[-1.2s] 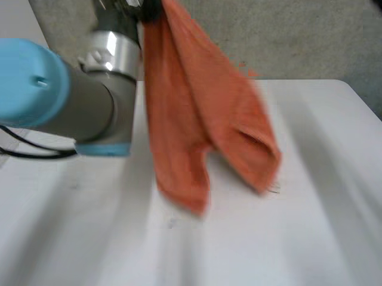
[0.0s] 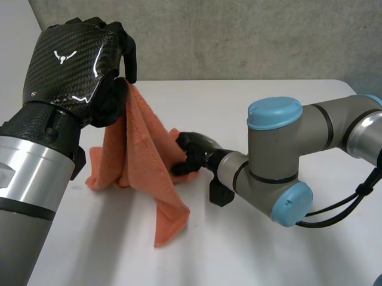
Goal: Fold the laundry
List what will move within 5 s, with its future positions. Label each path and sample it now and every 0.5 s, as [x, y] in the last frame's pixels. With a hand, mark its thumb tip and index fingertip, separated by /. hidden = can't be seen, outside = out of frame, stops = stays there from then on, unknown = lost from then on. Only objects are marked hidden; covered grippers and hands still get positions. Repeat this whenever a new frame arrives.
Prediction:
orange towel: [144, 161] [146, 162] [147, 164] [177, 146] [193, 121] [188, 88] [182, 55] [195, 156] [236, 127] [244, 122] [252, 116]
left robot hand: [122, 82]/[131, 80] [119, 85]/[127, 83] [116, 88]/[123, 86] [120, 99]/[126, 95] [122, 94]/[129, 88] [124, 66]/[130, 58] [126, 38]/[132, 29] [164, 180]/[174, 132] [153, 200]/[155, 137] [165, 197]/[168, 153] [177, 194]/[180, 169]
right robot hand: [173, 171]/[178, 141] [175, 204]/[174, 166] [178, 237]/[170, 190] [247, 139]/[244, 115] [289, 73]/[287, 62] [289, 55]/[287, 44] [289, 37]/[286, 25] [288, 110]/[285, 99] [304, 46]/[302, 35] [303, 30]/[301, 21] [301, 13]/[299, 8]

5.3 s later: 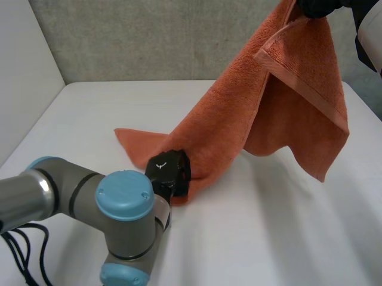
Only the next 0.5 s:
orange towel: [257, 112] [263, 118]
left robot hand: [184, 192]/[188, 178] [124, 141]/[126, 134]
right robot hand: [300, 4]/[298, 0] [325, 12]/[324, 0]

